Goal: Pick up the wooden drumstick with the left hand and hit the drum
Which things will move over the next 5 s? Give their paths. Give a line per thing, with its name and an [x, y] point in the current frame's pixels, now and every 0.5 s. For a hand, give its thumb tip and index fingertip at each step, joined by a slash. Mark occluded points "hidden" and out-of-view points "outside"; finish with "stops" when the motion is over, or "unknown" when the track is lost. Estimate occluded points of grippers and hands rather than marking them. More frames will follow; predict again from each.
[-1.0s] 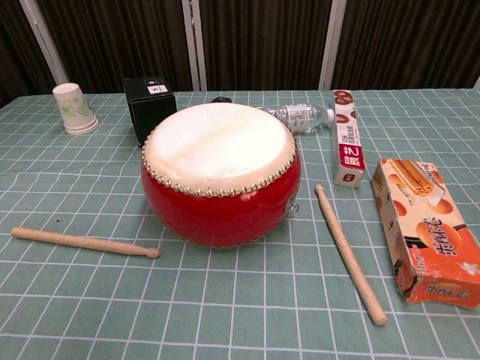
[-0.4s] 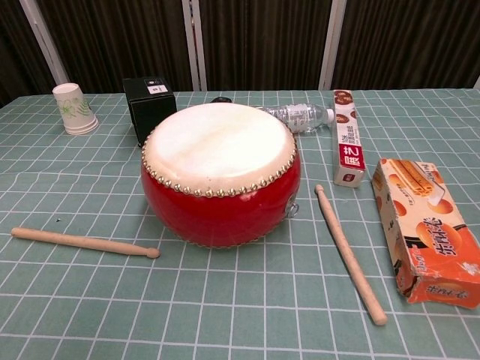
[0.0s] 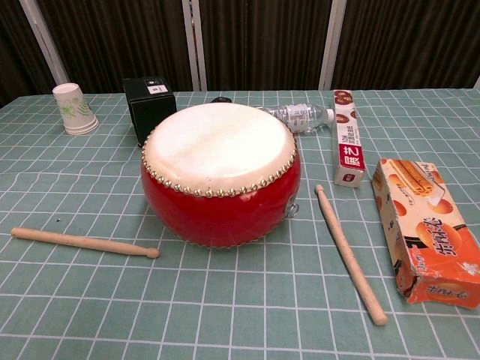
wooden drumstick: [85, 243] [85, 243] [85, 243] [85, 243] [85, 243] [86, 243] [91, 234] [97, 201] [97, 136] [113, 72] [136, 61]
five-fingered robot hand: outside outside [0, 229]/[10, 196] [30, 241]/[44, 217] [46, 243]/[54, 227] [53, 244]/[58, 233] [57, 234]/[61, 225] [57, 201]/[61, 190] [54, 140]/[58, 126] [68, 83]/[71, 67] [91, 76]/[92, 58]

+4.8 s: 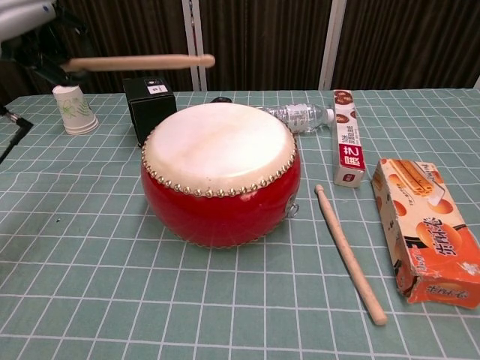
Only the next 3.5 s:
wooden drumstick: [133, 63] [140, 57] [155, 42] [140, 96] [112, 133] [89, 149] [84, 213] [82, 252]
five-fingered robot hand: [88, 76]/[89, 58] [95, 76]/[97, 57] [109, 65]/[111, 46] [97, 113]/[99, 98] [72, 143]/[74, 130] [48, 154]/[51, 141] [44, 210]/[48, 200] [44, 232]/[67, 206]

